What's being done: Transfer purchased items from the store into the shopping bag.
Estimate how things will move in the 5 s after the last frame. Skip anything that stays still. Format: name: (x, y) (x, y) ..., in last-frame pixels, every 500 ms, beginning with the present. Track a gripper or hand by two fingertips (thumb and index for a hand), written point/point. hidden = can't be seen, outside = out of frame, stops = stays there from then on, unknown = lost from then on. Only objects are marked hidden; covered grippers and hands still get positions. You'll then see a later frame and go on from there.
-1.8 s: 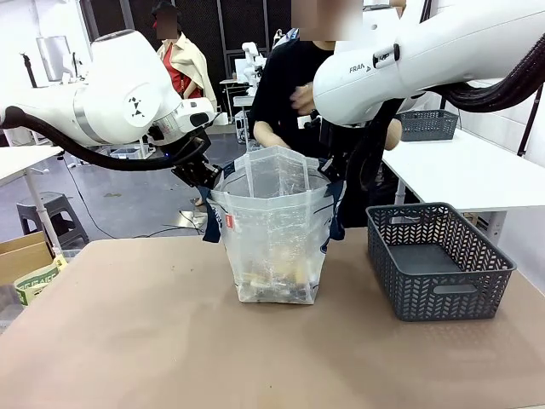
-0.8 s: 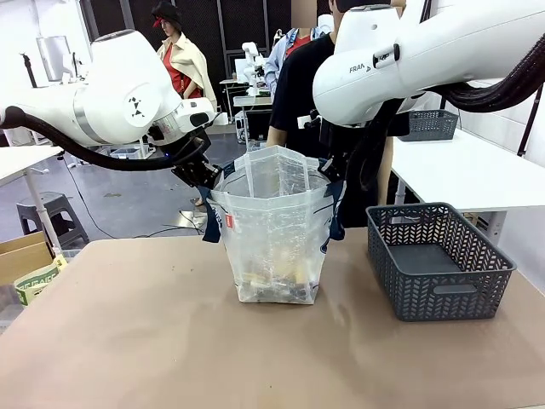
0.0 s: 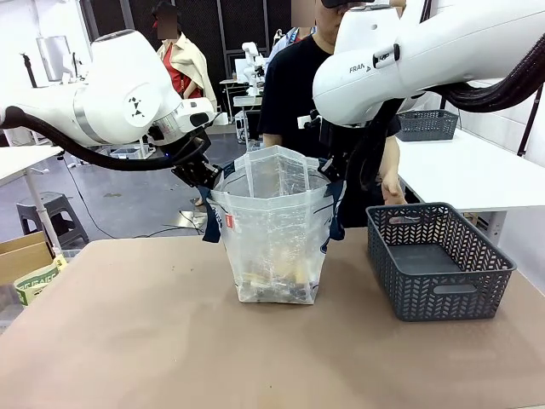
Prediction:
dark gray plastic basket: (436, 261) (440, 230) (443, 200) (457, 174) (476, 157) (489, 160) stops
human hand on the left: (282, 206)/(278, 218) outside outside outside (366, 234)/(363, 246) (366, 235)/(362, 247) (358, 236)/(354, 248) (347, 237)/(343, 249) (349, 236)/(345, 248) (356, 236)/(352, 247) (360, 235)/(356, 247)
human hand on the right: (387, 205)/(399, 214) (391, 184)/(397, 193) (395, 162)/(396, 172) (410, 148)/(411, 158) (433, 141)/(436, 151) (451, 144)/(454, 154) (444, 147)/(445, 157) (405, 153)/(404, 159) outside outside (406, 126)/(406, 133)
robot's left gripper: (214, 200)/(214, 200) (214, 200)/(214, 200) (214, 200)/(214, 200) (218, 196)/(218, 196) (228, 193)/(228, 193) (233, 191)/(233, 191) (250, 191)/(250, 191) (252, 191)/(252, 191) (257, 192)/(257, 192) (260, 193)/(259, 193) (266, 190)/(266, 190)
robot's right gripper: (338, 196)/(338, 196) (338, 196)/(338, 196) (338, 196)/(338, 196) (333, 196)/(333, 196) (323, 192)/(323, 192) (319, 191)/(319, 191) (315, 188)/(314, 188) (313, 191)/(312, 191) (297, 189)/(297, 189) (295, 189)/(295, 189) (291, 191)/(291, 191)

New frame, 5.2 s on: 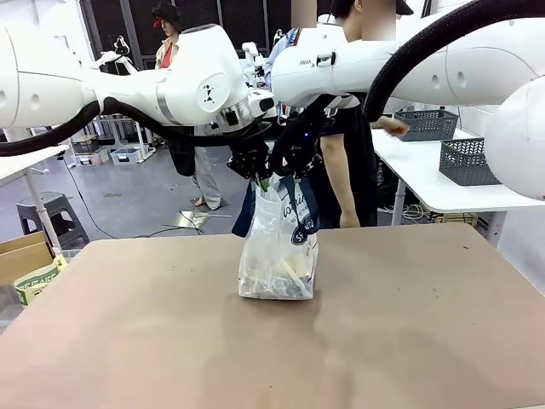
dark gray plastic basket: (426, 125) (434, 133) (443, 140) (449, 141) (456, 143) stops
human hand on the left: (360, 235)/(356, 247) (363, 235)/(359, 247) (365, 234)/(361, 246) (364, 234)/(360, 246) (363, 234)/(359, 246) (361, 235)/(356, 247) (359, 236)/(354, 248) (360, 236)/(356, 248) (366, 236)/(361, 248) (371, 236)/(367, 248) (379, 236)/(375, 247)
human hand on the right: (406, 126)/(406, 133) (416, 128)/(417, 135) (427, 130)/(427, 138) (425, 127)/(426, 135) (424, 124)/(424, 131) outside outside outside outside outside outside
robot's left gripper: (267, 191)/(267, 191) (271, 189)/(270, 189) (283, 187)/(265, 190) (286, 179)/(255, 187) (293, 186)/(262, 192) (287, 194)/(258, 196) (281, 195)/(267, 196) (275, 196)/(274, 196) stops
robot's right gripper: (290, 192)/(290, 192) (288, 191)/(288, 191) (288, 190)/(288, 190) (289, 190)/(288, 190) (288, 190)/(288, 190) (288, 190)/(288, 190) (287, 191)/(287, 191) (287, 191)/(286, 191) (286, 191)/(286, 191) (292, 181)/(279, 179) (315, 182)/(287, 176)

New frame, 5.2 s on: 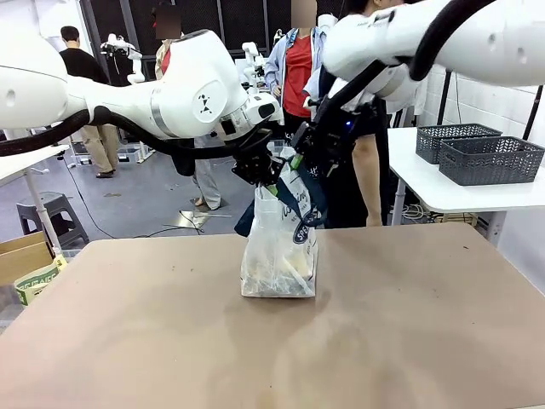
translucent shopping bag with navy handles: (280, 226) (280, 226) (280, 226) (280, 226) (280, 226) (280, 226) (280, 226) (273, 226) (230, 213) (185, 193) (133, 200)
human hand on the left: (383, 235)/(379, 247) (395, 234)/(391, 246) (398, 233)/(394, 245) stops
robot's left gripper: (274, 196)/(274, 196) (274, 196)/(273, 196) (274, 196)/(273, 196) (274, 196)/(273, 196) (274, 196)/(273, 196) (274, 196)/(273, 196) (274, 196)/(273, 196) (265, 194)/(265, 194) (225, 170)/(224, 170) (175, 148)/(174, 148) (122, 156)/(121, 156)
robot's right gripper: (323, 177)/(293, 169) (343, 166)/(320, 158) (385, 181)/(375, 188) (384, 181)/(374, 188) (382, 160)/(381, 174) (366, 153)/(367, 167) stops

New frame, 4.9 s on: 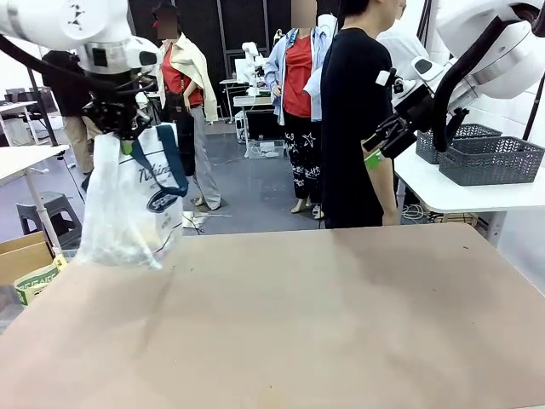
translucent shopping bag with navy handles: (133, 199) (135, 208) (137, 218) (120, 225) (89, 236) (81, 245) (73, 247) stops
robot's left gripper: (128, 152)/(127, 152) (124, 164)/(123, 163) (137, 180)/(136, 180) (100, 185)/(99, 184) (71, 198)/(69, 198) (52, 211)/(51, 211) (46, 210)/(45, 209) (46, 214)/(45, 214) (52, 214)/(46, 212) (63, 205)/(38, 200) (66, 198)/(28, 190)

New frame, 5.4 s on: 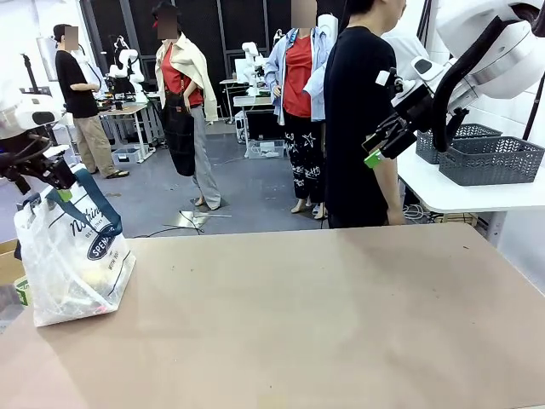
human hand on the left: (405, 228)/(400, 237) (404, 226)/(399, 234) (403, 224)/(397, 232) (401, 224)/(395, 231) (400, 224)/(394, 231) (399, 224)/(392, 231) (394, 224)/(387, 230) stops
robot's left gripper: (66, 200)/(28, 193) (66, 201)/(28, 193) (72, 200)/(37, 191) (118, 185)/(106, 169) (138, 195)/(146, 174) (142, 193)/(151, 172) stops

